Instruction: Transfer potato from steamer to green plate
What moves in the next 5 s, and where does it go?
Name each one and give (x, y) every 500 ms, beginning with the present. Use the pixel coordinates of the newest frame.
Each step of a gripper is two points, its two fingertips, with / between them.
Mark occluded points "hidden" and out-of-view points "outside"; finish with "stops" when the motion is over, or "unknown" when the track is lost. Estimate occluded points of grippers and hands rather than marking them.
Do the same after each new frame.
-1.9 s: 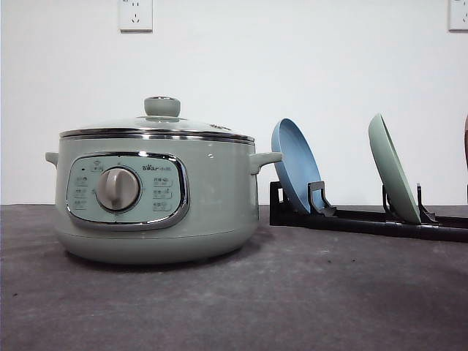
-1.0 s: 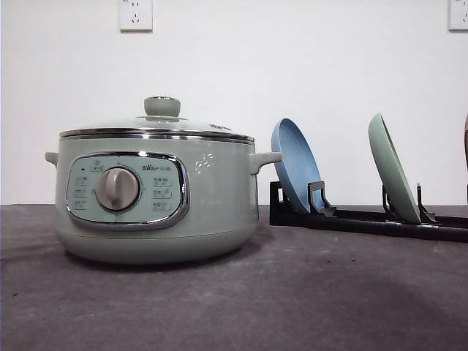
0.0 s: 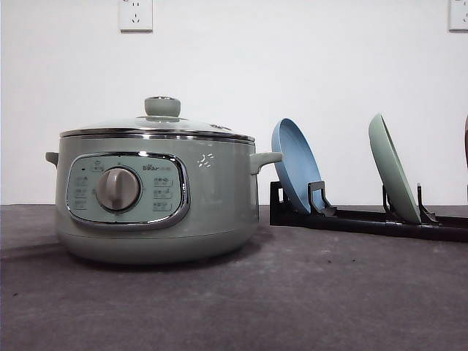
green plate: (395, 169) (395, 169) (395, 169) (395, 169) (395, 169) (395, 169) (395, 169) (394, 169) (391, 136) (389, 37) (408, 20)
right gripper: outside outside outside (373, 0)/(420, 22) (360, 33)/(410, 58) (354, 85)/(401, 108) (359, 115)/(392, 129) (367, 123)/(379, 127) (368, 89)/(375, 91) outside outside

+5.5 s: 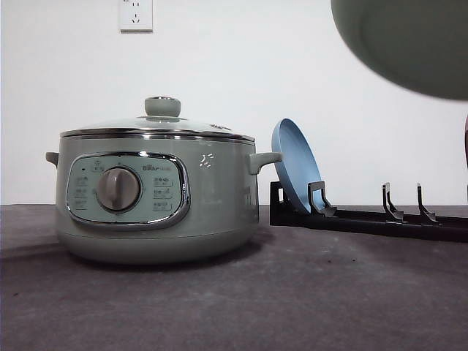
green plate: (431, 26) (427, 114) (422, 203) (417, 291) stops
left gripper: outside outside outside outside outside outside outside (90, 36)/(146, 25) (126, 86)/(183, 68) (134, 100)/(190, 85) (142, 113)/(193, 101)
right gripper: outside outside outside (322, 288)/(374, 257) (292, 38)/(369, 84) outside outside outside outside outside outside

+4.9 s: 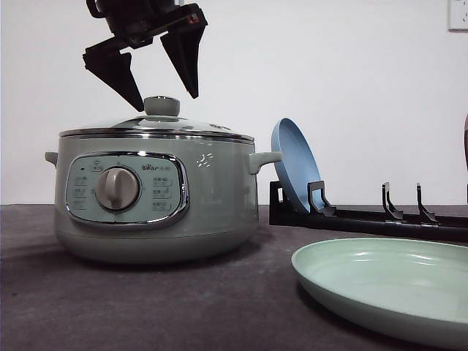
glass steamer lid: (158, 123) (158, 123) (159, 123) (168, 82) (150, 70) (104, 68) (44, 74) (16, 76) stops
left gripper: (141, 111)/(195, 98) (146, 116)/(186, 109) (150, 116)/(180, 111) (155, 67)/(185, 63) (135, 50)/(168, 49) (90, 46)/(123, 48) (29, 52)/(63, 55) (1, 54)/(35, 58) stops
right gripper: outside outside outside outside outside outside outside outside (277, 0)/(326, 26) (171, 36)/(221, 77) (131, 126)/(179, 141)

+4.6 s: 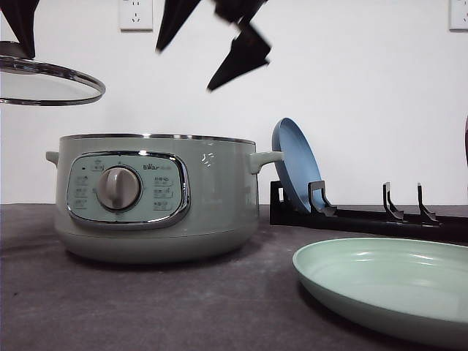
brown potato: hidden hidden hidden hidden hidden hidden hidden hidden (431, 118) (426, 223) (428, 242)
right gripper: (159, 51)/(209, 90) (124, 145)/(171, 154) (135, 175)/(167, 184) (135, 181)/(166, 188) (136, 185)/(164, 191) (143, 181)/(162, 186) outside outside (403, 129)/(441, 117) (387, 204)/(435, 198) (375, 143)/(434, 154)

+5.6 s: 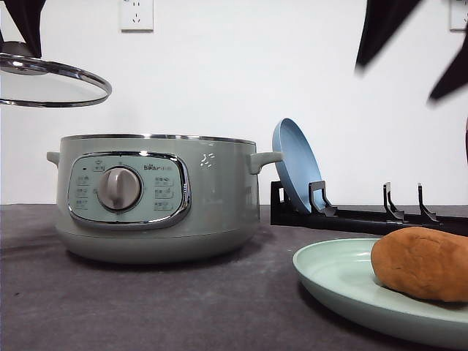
glass steamer lid: (20, 78) (33, 77) (65, 82) (110, 91) (155, 99) (157, 113) (159, 121) stops
left gripper: (5, 54)/(39, 59) (18, 54)/(54, 58) (51, 59)/(86, 62) (98, 68)/(132, 70) (144, 76)/(177, 78) (147, 91)/(180, 93) (148, 111)/(179, 109) (146, 114)/(178, 110) (146, 114)/(178, 110) (144, 116)/(177, 109) (133, 94)/(186, 82)

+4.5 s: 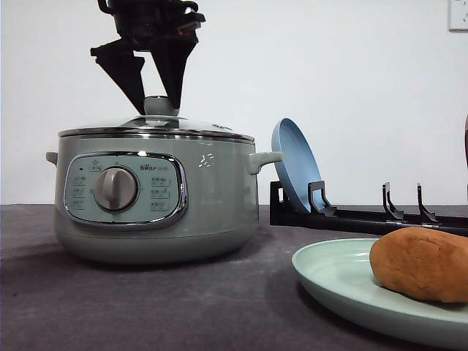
left gripper: (144, 116)/(177, 109) (133, 94)/(186, 82) outside outside outside outside outside outside outside outside outside

